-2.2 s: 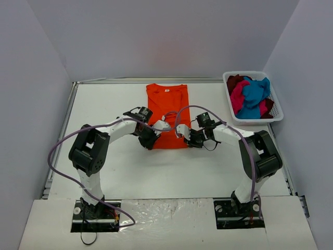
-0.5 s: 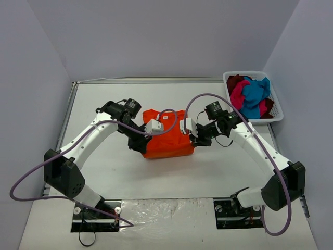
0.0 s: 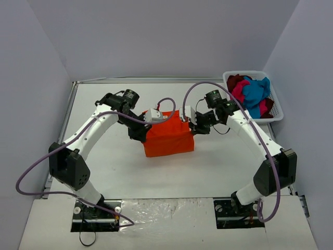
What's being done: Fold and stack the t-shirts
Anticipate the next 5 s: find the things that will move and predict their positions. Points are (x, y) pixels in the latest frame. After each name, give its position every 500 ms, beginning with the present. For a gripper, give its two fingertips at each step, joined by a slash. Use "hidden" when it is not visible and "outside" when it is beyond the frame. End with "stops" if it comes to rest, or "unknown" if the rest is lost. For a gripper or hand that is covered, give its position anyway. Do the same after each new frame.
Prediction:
orange t-shirt: (168, 133) (168, 133) (168, 131) (168, 129) (170, 127) stops
robot's left gripper: (144, 142)/(144, 142) (144, 130)/(144, 130) (143, 123)/(143, 123) (144, 120)/(144, 120) (142, 111)/(144, 117) (125, 103)/(134, 112) (109, 119)/(124, 125) (94, 116)/(111, 119) (98, 117)/(113, 118) (118, 131)/(127, 126) (137, 134)/(143, 125)
robot's right gripper: (191, 133)/(191, 133) (188, 122)/(188, 122) (183, 116)/(183, 116) (184, 115)/(184, 115) (184, 112)/(184, 108) (188, 110)/(189, 104) (167, 150)/(168, 143) (154, 148)/(155, 141) (154, 145)/(154, 145) (154, 143)/(154, 143) (153, 139)/(153, 139)

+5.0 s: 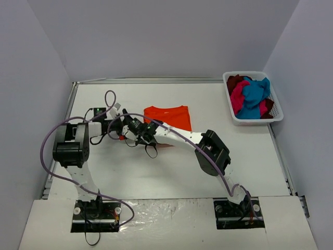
orange t-shirt: (169, 126) (169, 126) (169, 126) (167, 125) (159, 122) (123, 107) (109, 104) (102, 103) (100, 102) (99, 102) (97, 102)
robot's left gripper: (135, 134)/(141, 126) (147, 133)/(152, 124) (153, 132)/(155, 129) (155, 128)/(155, 128) (147, 128)/(147, 128) (106, 106)/(107, 106) (94, 109)/(94, 109) (86, 107)/(86, 107) (79, 104)/(83, 104) (70, 98)/(77, 99) (63, 94)/(72, 94)
robot's right gripper: (153, 140)/(153, 140) (152, 138)/(152, 138) (154, 138)/(154, 138) (152, 151)/(155, 134) (195, 146)/(201, 131) (194, 153)/(200, 140) (194, 151)/(201, 139) (195, 151)/(202, 139) (195, 151)/(202, 140) (196, 151)/(203, 139) (195, 142)/(203, 130)

